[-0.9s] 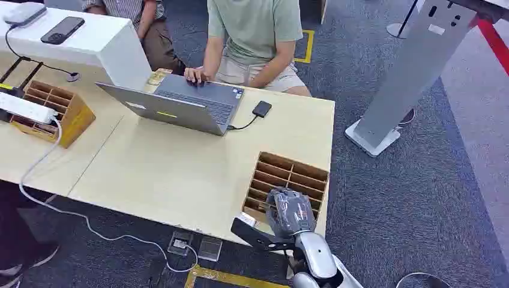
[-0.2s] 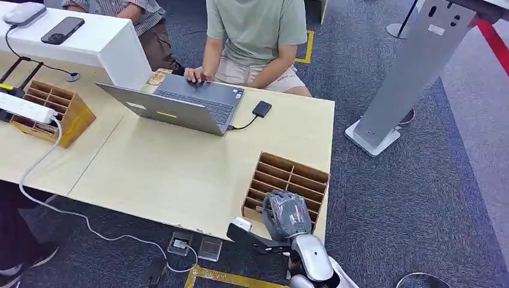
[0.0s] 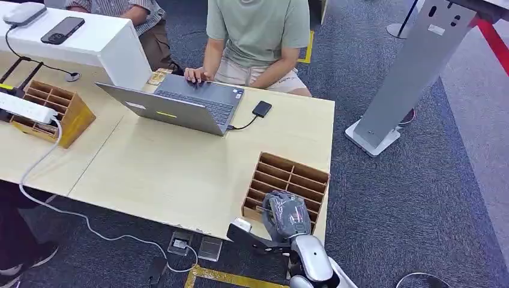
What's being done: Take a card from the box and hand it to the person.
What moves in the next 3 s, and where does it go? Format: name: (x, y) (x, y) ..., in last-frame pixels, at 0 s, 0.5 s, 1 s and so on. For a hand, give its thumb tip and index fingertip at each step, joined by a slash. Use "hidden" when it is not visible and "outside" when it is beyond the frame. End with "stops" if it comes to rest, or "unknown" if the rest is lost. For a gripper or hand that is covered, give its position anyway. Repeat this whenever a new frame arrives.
small printed card: (267, 210) (267, 210) (270, 206) (282, 184) (308, 144) (341, 103) (305, 77)
five-fingered robot hand: (267, 212)/(266, 206) (267, 213)/(267, 208) (270, 209)/(270, 204) (285, 186)/(286, 180) (313, 149)/(316, 141) (344, 114)/(350, 101) (334, 121)/(349, 82)
human hand on the right: outside outside (260, 36)/(254, 43) (293, 86)/(297, 99) (301, 99)/(311, 118) (314, 103)/(317, 108) (298, 74)/(292, 80)

